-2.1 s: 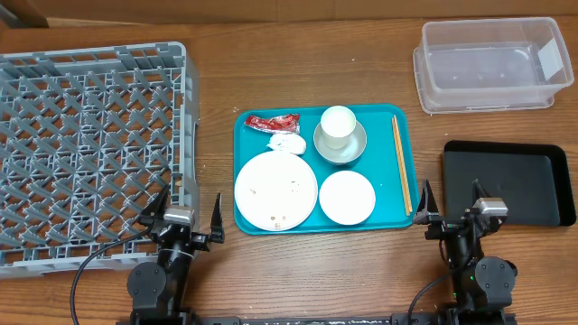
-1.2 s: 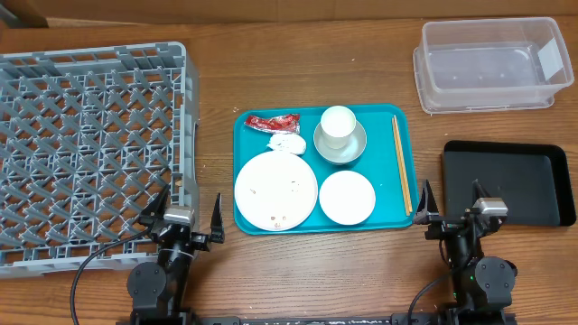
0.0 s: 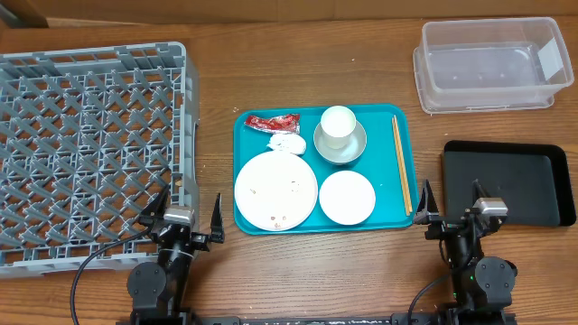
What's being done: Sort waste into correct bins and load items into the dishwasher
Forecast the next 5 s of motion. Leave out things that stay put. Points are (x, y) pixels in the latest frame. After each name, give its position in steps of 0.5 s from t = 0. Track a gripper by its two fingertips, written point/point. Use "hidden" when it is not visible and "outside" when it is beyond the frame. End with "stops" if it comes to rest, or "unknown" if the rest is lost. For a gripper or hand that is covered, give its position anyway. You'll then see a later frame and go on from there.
robot's left gripper: (168, 188)/(216, 195) (205, 186)/(242, 211) (202, 195)/(223, 234) (192, 173)/(234, 192) (255, 172)/(305, 197) (311, 163)/(354, 192) (338, 184)/(365, 199) (355, 207)/(378, 221) (365, 209)/(372, 214) stops

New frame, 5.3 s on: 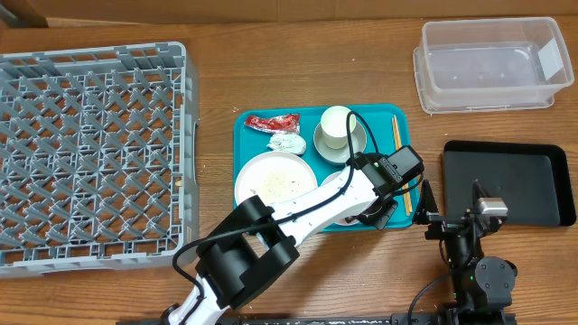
small pale pink bowl: (347, 197) (322, 175) (276, 135) (230, 100) (182, 105) (133, 110) (93, 112) (101, 105) stops
robot's left gripper: (366, 212)/(368, 213) (379, 212)/(379, 212) (373, 173)/(373, 173) (233, 88)/(233, 88) (109, 67)/(109, 66) (66, 98)/(66, 97) (77, 101)/(76, 101) (84, 108)/(79, 100) (107, 101)/(104, 85) (119, 85)/(166, 72) (124, 108)/(153, 101)

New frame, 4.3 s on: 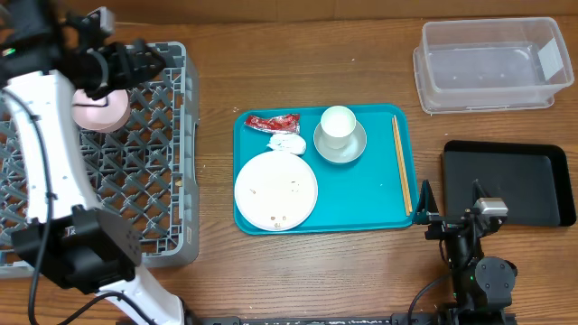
small pale pink bowl: (101, 105) (100, 106) (99, 107) (96, 111) (92, 116) (88, 122) (89, 129) (90, 131) (90, 132) (95, 117) (97, 102)
robot's left gripper: (126, 82)/(163, 66) (122, 103)/(154, 95) (120, 115)/(147, 108) (128, 120)/(140, 116) (138, 115)/(138, 115) (106, 100)/(149, 81) (104, 137)/(146, 118) (106, 136)/(130, 124) (118, 136)/(126, 133) (122, 121)/(122, 121) (121, 66)/(121, 66)

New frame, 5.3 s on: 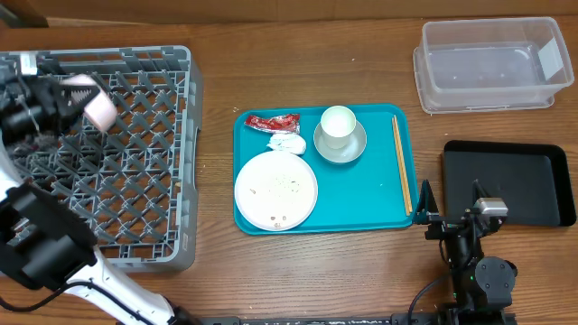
small pale pink bowl: (90, 103) (97, 114) (82, 119) (79, 125) (79, 135) (80, 145) (81, 146) (81, 148) (77, 154) stops
robot's left gripper: (100, 90)/(100, 90) (104, 104)/(104, 104) (89, 110)/(89, 110) (91, 119)/(91, 117) (54, 164)/(45, 134) (18, 147)/(10, 133) (73, 103)/(73, 103) (84, 133)/(84, 133) (59, 169)/(59, 169) (53, 133)/(53, 133) (69, 126)/(69, 126)

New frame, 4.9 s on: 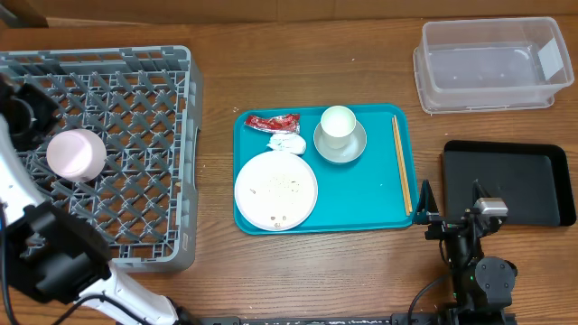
white paper cup: (338, 126) (338, 126) (338, 126) (338, 126) (338, 126) (338, 126) (338, 126) (338, 126) (338, 122) (338, 117) (323, 97)
robot's left gripper: (61, 123)/(61, 123) (67, 138)/(67, 138) (62, 135)/(62, 135) (70, 139)/(70, 138) (96, 107)/(96, 107) (198, 93)/(211, 85) (295, 97)/(323, 109) (351, 117)/(368, 134) (345, 126)/(360, 141) (349, 137)/(349, 138) (346, 100)/(346, 100)

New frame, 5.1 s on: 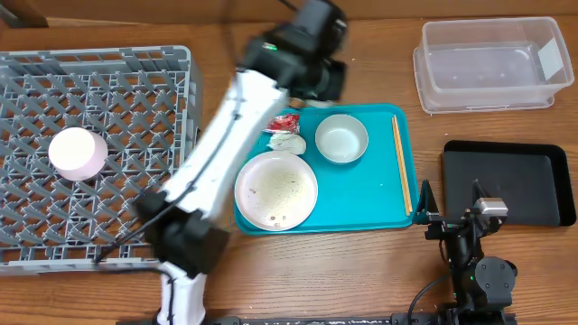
white paper cup: (316, 89) (191, 98) (116, 92) (95, 80) (99, 80) (112, 81) (119, 81) stops
robot's left gripper: (325, 86)/(325, 86) (176, 90)/(176, 89) (116, 77)/(116, 77) (91, 71)/(91, 71) (96, 72)/(97, 72) (100, 59)/(100, 58) (73, 41)/(65, 33) (133, 13)/(127, 11) outside outside (89, 66)/(97, 37)

